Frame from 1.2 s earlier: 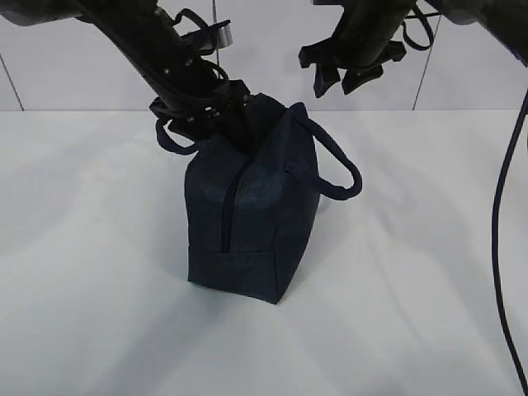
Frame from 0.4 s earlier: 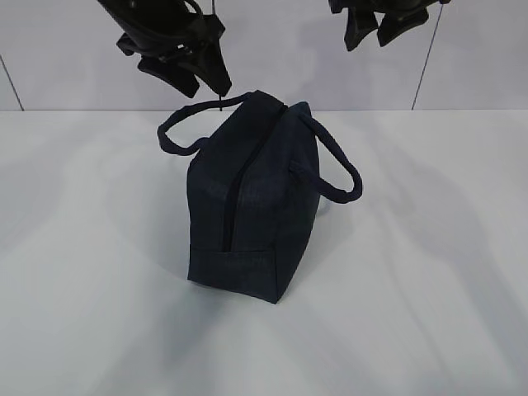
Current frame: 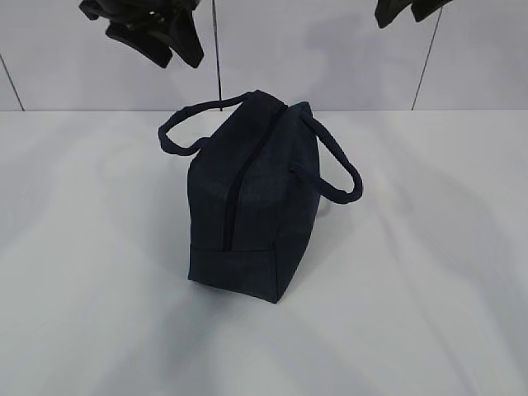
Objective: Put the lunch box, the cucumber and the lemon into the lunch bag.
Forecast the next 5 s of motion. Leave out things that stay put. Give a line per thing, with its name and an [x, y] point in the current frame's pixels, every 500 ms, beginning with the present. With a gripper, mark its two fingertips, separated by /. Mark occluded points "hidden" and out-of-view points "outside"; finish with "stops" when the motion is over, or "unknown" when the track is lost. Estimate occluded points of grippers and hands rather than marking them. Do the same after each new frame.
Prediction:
robot's left gripper: [174, 61]/[200, 60] [120, 35]/[145, 35] [29, 39]/[51, 41] outside outside stops
robot's right gripper: [377, 20]/[408, 14] outside outside outside stops

